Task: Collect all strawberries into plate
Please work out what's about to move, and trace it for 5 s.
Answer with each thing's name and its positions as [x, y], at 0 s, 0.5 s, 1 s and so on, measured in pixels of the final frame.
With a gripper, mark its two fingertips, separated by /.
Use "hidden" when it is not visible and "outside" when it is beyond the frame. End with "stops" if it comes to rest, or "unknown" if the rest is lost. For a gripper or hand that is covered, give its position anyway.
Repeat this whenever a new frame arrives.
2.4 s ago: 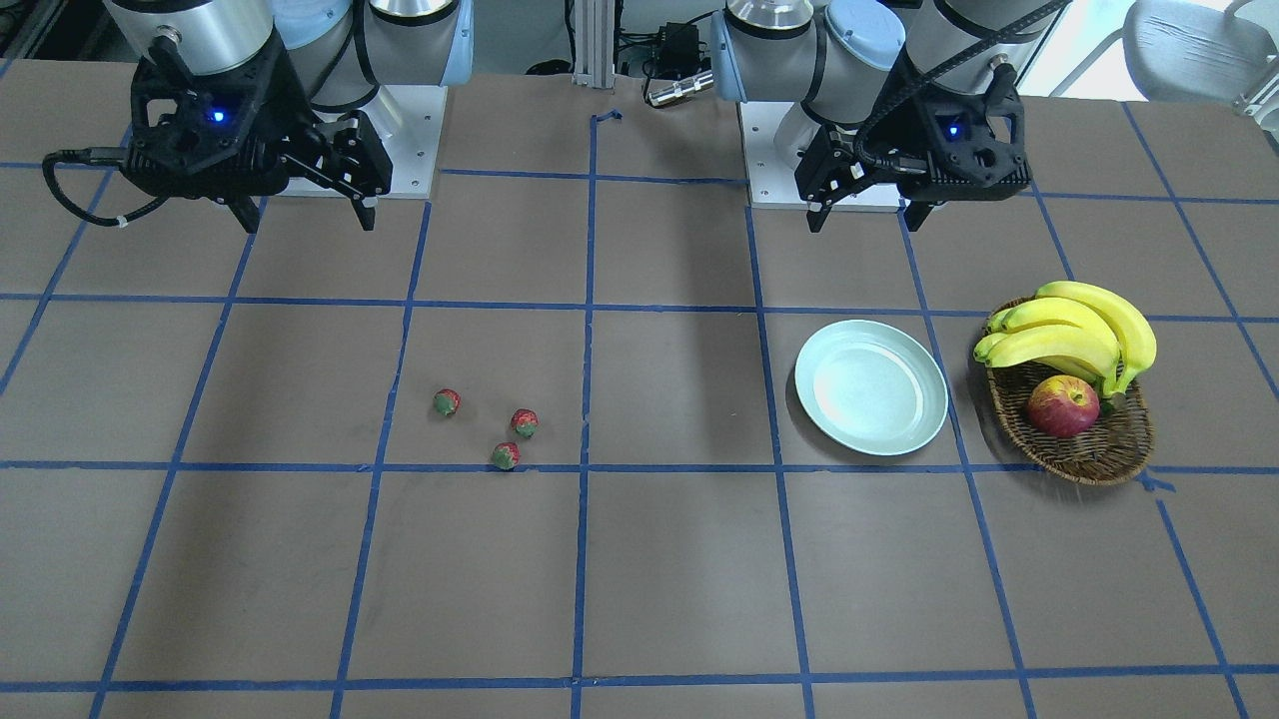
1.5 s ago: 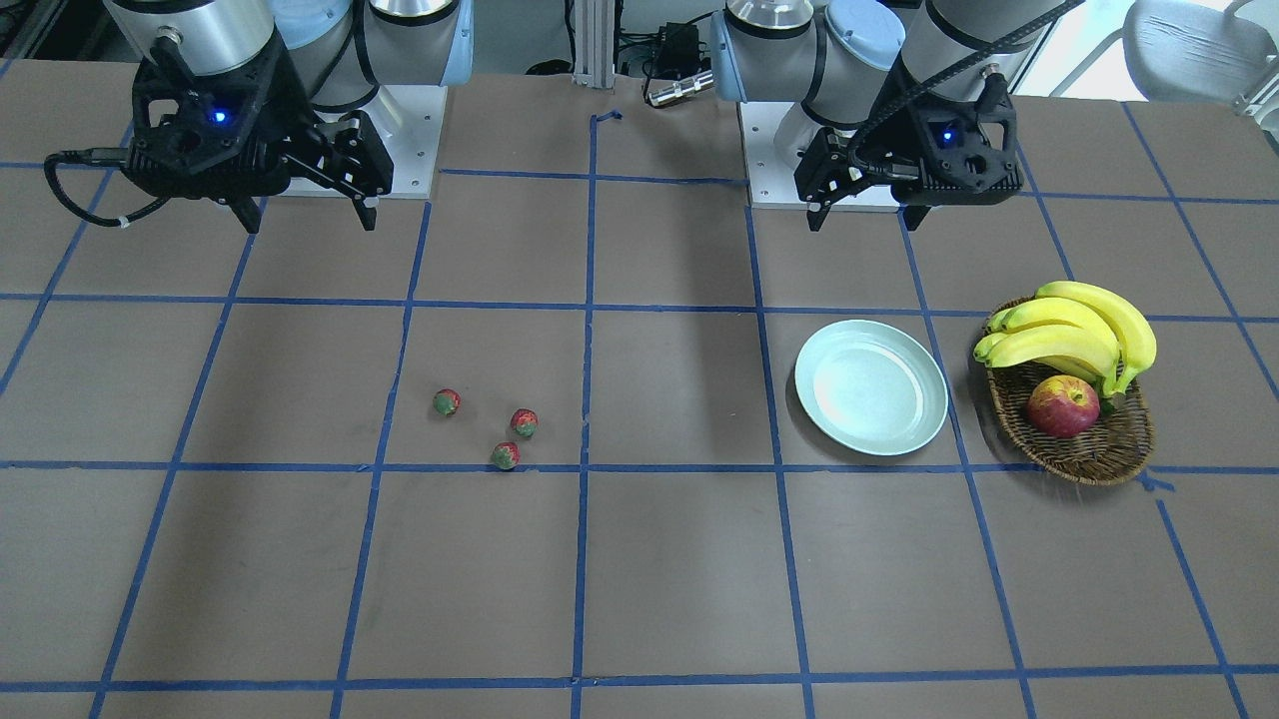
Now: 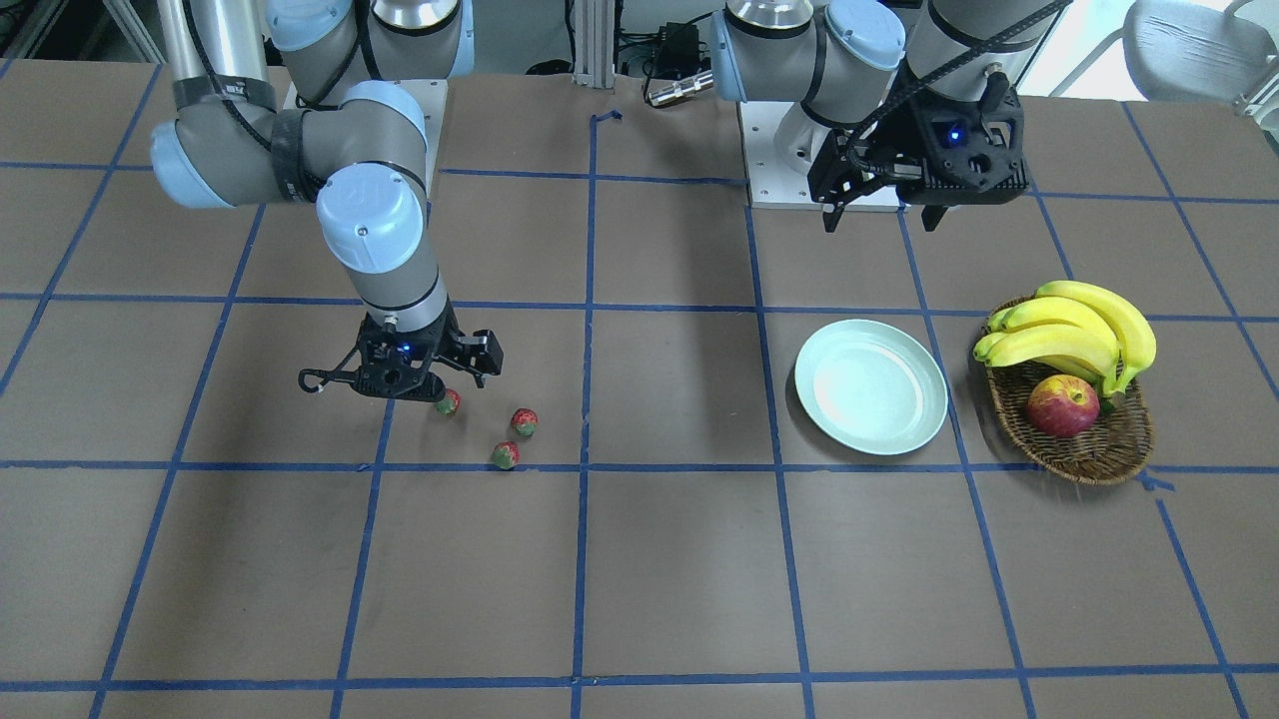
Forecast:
red strawberry: [446, 401] [446, 401] [446, 401] [447, 401] [478, 394] [542, 379] hidden hidden [626, 395] stops
robot's right gripper: [479, 381]/[408, 375] [480, 399]/[416, 392] [471, 400]/[428, 395] [460, 402]/[437, 399] [480, 398]/[457, 396] [577, 375]/[555, 372] [629, 383]/[607, 380] [636, 387]/[590, 381] [632, 399]/[564, 390] [555, 443]/[487, 425] [536, 455]/[476, 437]

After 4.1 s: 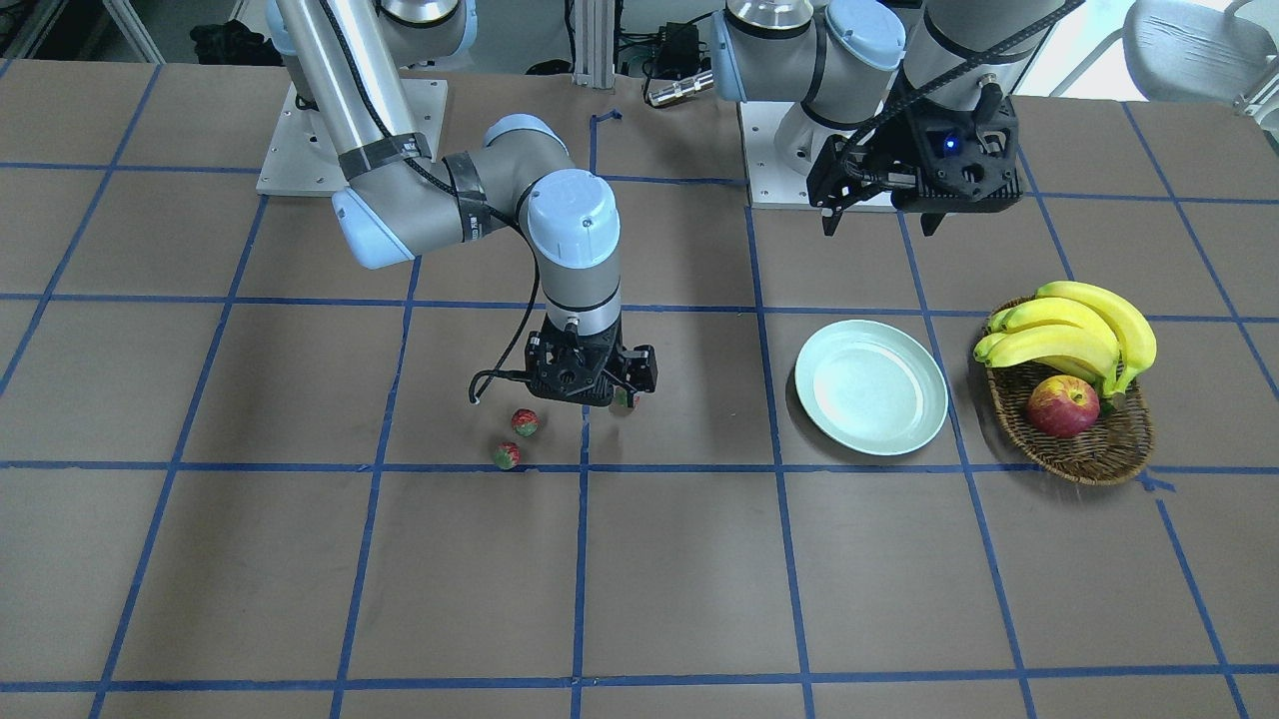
red strawberry: [506, 455] [507, 455] [508, 455] [515, 454] [544, 449] [566, 445] hidden hidden hidden [668, 395] [668, 395]
robot's right gripper: [625, 403]/[558, 393] [549, 446]/[481, 427] [536, 455]/[476, 438] [527, 457]/[488, 446] [522, 461]/[499, 455] [601, 436]/[578, 433] [675, 392]/[652, 393] [685, 389]/[660, 391] [707, 380]/[640, 385] [677, 376]/[605, 378] [593, 396]/[522, 391]

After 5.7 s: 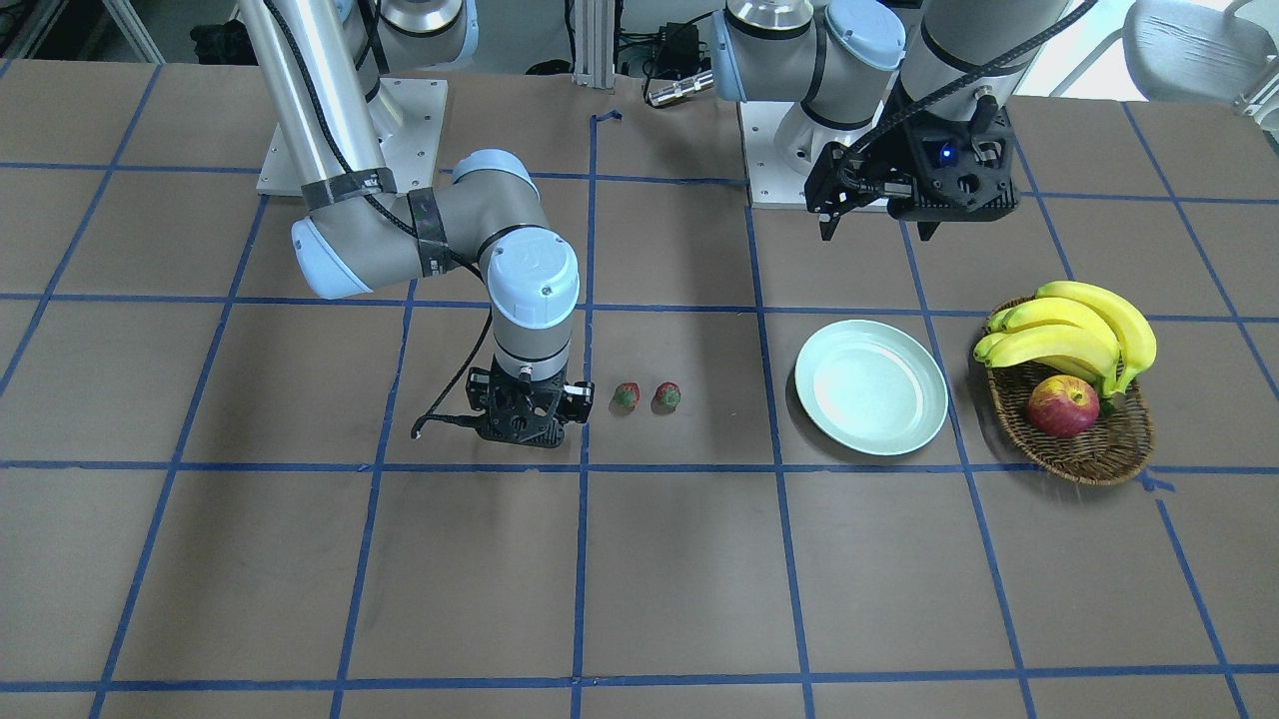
robot's left gripper: [917, 235]/[827, 236] [916, 235]/[827, 236] [917, 235]/[827, 236] [916, 235]/[827, 236] [916, 235]/[827, 236] [916, 235]/[827, 236] [916, 235]/[827, 236] [917, 235]/[827, 235] [915, 237]/[826, 237] [910, 241]/[822, 241] [900, 263]/[814, 263]
robot's right gripper: [558, 427]/[502, 419] [538, 429]/[514, 426] [584, 421]/[560, 417] [675, 394]/[649, 392] [708, 388]/[684, 388] [716, 387]/[693, 387] [726, 385]/[687, 385] [731, 356]/[660, 356] [636, 358]/[554, 356] [538, 330]/[442, 326] [512, 287]/[408, 284]

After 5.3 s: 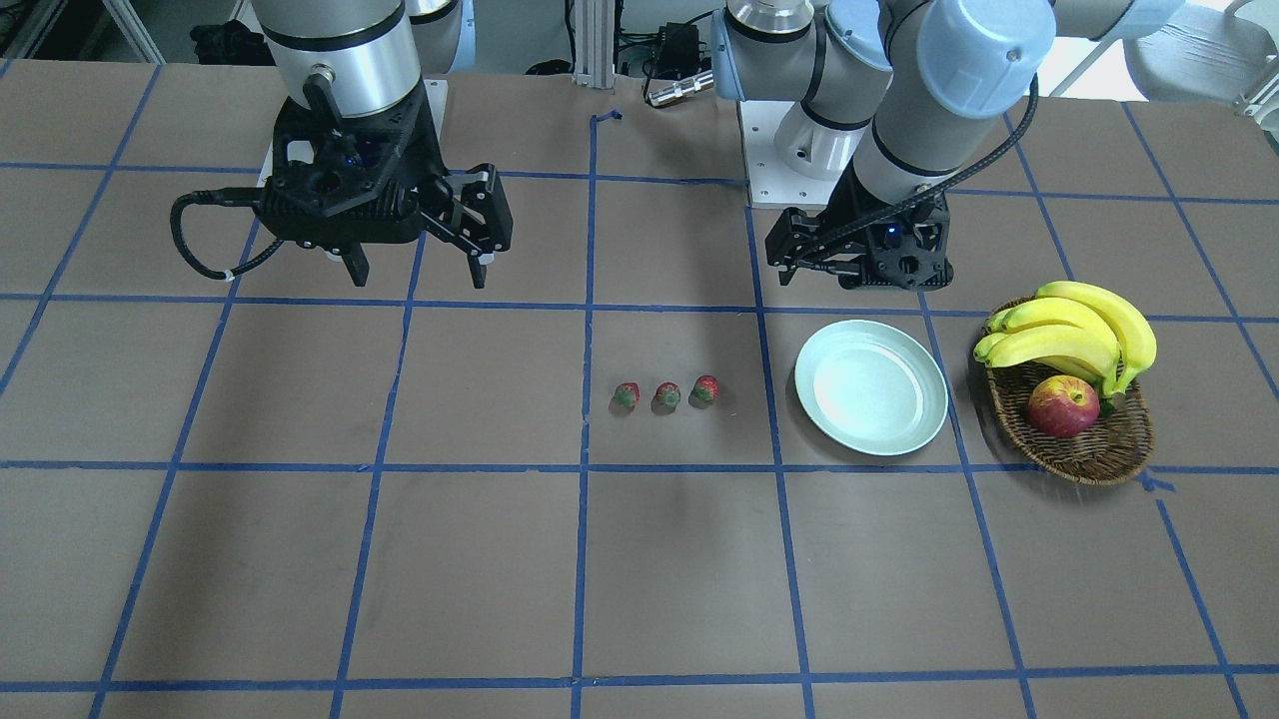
red strawberry: [705, 389] [705, 389] [705, 389] [705, 389] hidden hidden hidden hidden hidden [910, 392] [911, 392]
robot's left gripper: [864, 279]/[784, 280] [806, 319]/[732, 316] [777, 345]/[710, 341] [751, 372]/[688, 365] [743, 385]/[683, 374] [722, 387]/[697, 382] [724, 390]/[702, 386] [817, 388]/[793, 385] [914, 384]/[891, 383] [926, 379]/[871, 379] [846, 393]/[775, 389]
robot's right gripper: [474, 279]/[366, 277] [377, 252]/[264, 251] [364, 230]/[254, 227] [367, 240]/[257, 238] stops

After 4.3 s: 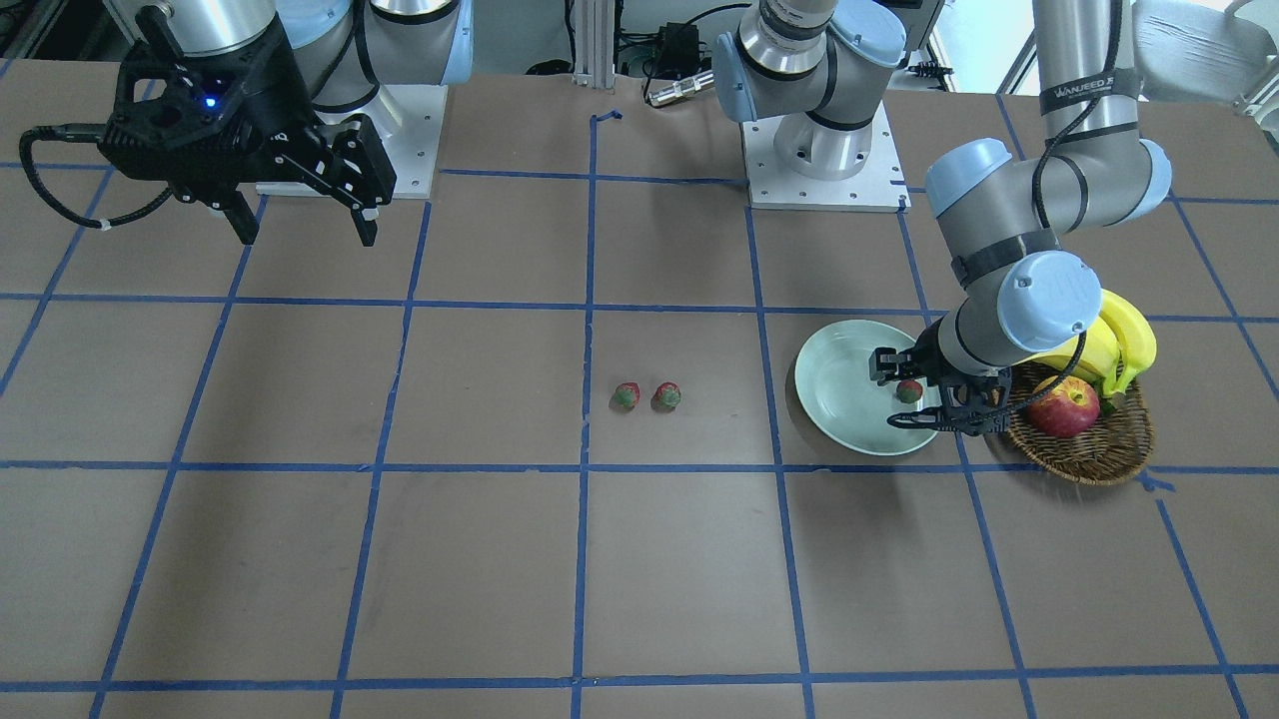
robot's left gripper: [923, 380]/[884, 380] [882, 389]/[813, 387] [786, 382]/[716, 384] [733, 384]/[668, 395] [718, 387]/[657, 400] [702, 387]/[650, 398] [686, 394]/[665, 398] [738, 409]/[716, 414] [829, 415]/[806, 421] [874, 394]/[850, 400] [888, 383]/[827, 395]

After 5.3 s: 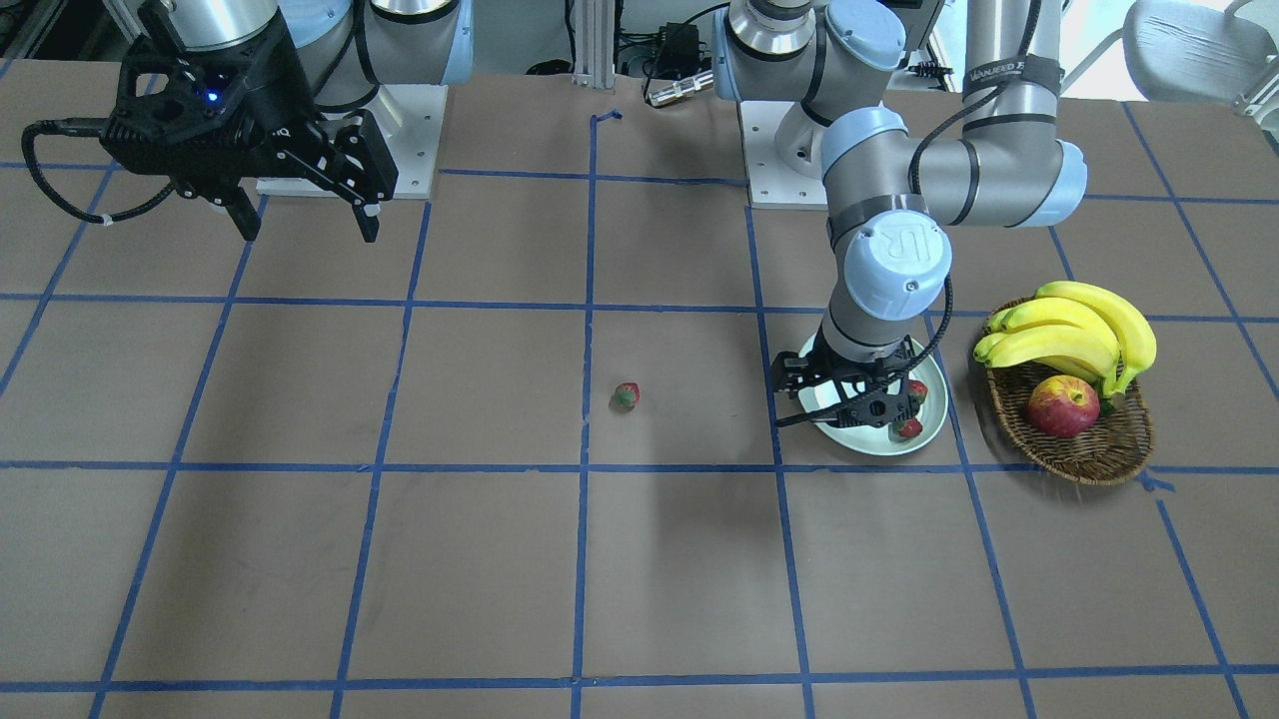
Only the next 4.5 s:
robot's left gripper: [863, 383]/[793, 393] [747, 375]/[675, 380] [706, 383]/[634, 386] [688, 392]/[620, 394] [674, 392]/[609, 394] [647, 394]/[616, 395] [660, 405]/[637, 406] [758, 410]/[735, 414] [858, 414]/[835, 419] [889, 396]/[862, 400]

